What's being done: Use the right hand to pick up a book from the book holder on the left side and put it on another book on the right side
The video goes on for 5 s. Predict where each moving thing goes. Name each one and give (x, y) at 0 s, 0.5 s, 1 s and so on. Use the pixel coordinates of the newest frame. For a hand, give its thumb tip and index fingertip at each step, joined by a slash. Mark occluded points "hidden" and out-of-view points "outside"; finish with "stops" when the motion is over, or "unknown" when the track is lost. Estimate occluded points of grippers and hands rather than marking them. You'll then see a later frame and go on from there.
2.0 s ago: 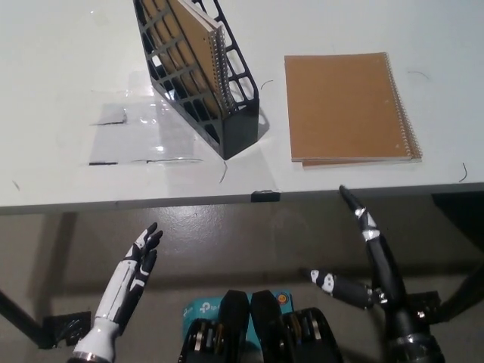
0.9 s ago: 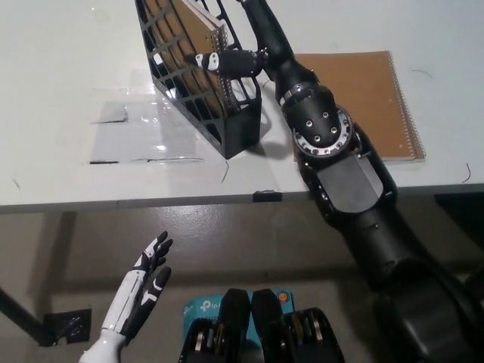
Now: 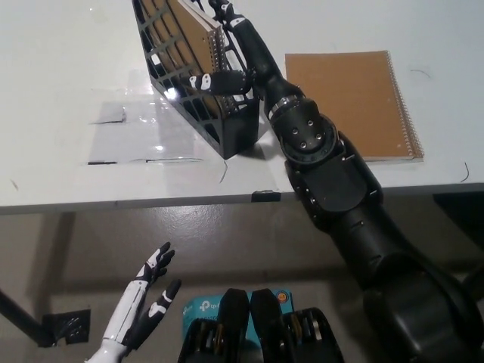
brown spiral notebook: (191, 57) (191, 57) (191, 57) (191, 57) (191, 57) (191, 57) (191, 57) (191, 57) (197, 51) (202, 41) (224, 43)
left hand: (178, 280)/(169, 243) (184, 284)/(171, 244) (183, 283)/(171, 244) (183, 283)/(172, 245) (182, 282)/(171, 244) (183, 282)/(172, 243) (187, 279)/(172, 239) (188, 280)/(172, 240) (189, 275)/(174, 236) (189, 268)/(176, 229) (190, 262)/(179, 225)
right hand: (180, 82)/(209, 0) (180, 75)/(215, 0) (181, 38)/(236, 0) (185, 51)/(235, 1) (175, 54)/(222, 7) (171, 60)/(216, 12) (179, 90)/(220, 26) (188, 73)/(222, 32) (207, 51)/(244, 26) (227, 9)/(261, 4) (250, 0)/(283, 0)

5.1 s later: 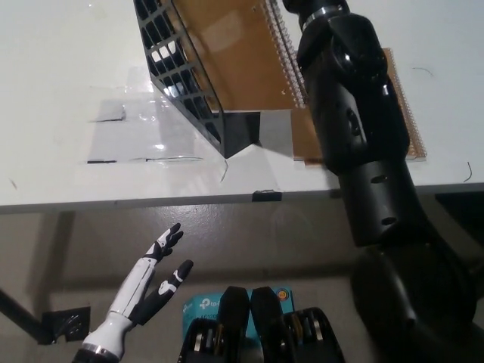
brown spiral notebook: (229, 44) (246, 39) (231, 40) (232, 39) (234, 39) (234, 39) (234, 40) (234, 38) (234, 31) (246, 11) (273, 2)
left hand: (191, 261)/(179, 224) (190, 259)/(179, 222) (189, 257)/(179, 221) (189, 261)/(179, 226) (188, 265)/(179, 229) (186, 267)/(180, 232) (188, 278)/(181, 241) (191, 276)/(182, 239) (196, 267)/(183, 229) (197, 258)/(185, 221) (196, 255)/(186, 219)
right hand: (255, 0)/(287, 0) (312, 0)/(349, 0) (352, 0)/(397, 0) (309, 3)/(356, 0) (229, 12)/(284, 0) (233, 11)/(283, 0) (237, 29)/(281, 1) (248, 43)/(281, 6) (253, 22)/(284, 4) (298, 0)/(325, 0) (342, 0)/(357, 0)

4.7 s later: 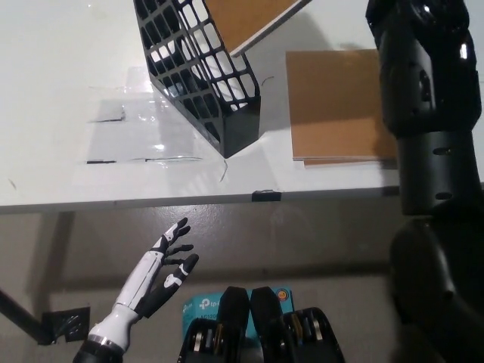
brown spiral notebook: (251, 2) (288, 2) (333, 2) (357, 10) (337, 72) (350, 77) (345, 87) (330, 82) stops
left hand: (197, 255)/(186, 219) (195, 255)/(187, 220) (196, 257)/(186, 221) (195, 257)/(185, 220) (191, 258)/(182, 220) (189, 257)/(181, 221) (188, 257)/(181, 222) (187, 256)/(181, 221) (184, 255)/(181, 222) (185, 234)/(183, 202) (186, 234)/(185, 200)
right hand: (321, 0)/(343, 0) (356, 0)/(366, 0) (396, 0)/(398, 0) (428, 0)/(426, 0) (382, 35)/(382, 49) (399, 42)/(396, 53) (396, 57)/(405, 45) (418, 14)/(440, 0) (422, 38)/(462, 0) (379, 109)/(439, 38) (319, 208)/(366, 124)

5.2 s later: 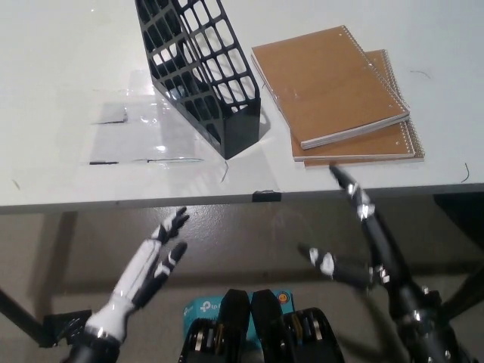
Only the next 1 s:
left hand: (185, 243)/(185, 207) (189, 269)/(190, 233) (190, 281)/(192, 245)
right hand: (299, 247)/(331, 166) (306, 285)/(330, 210) (308, 302)/(327, 228)

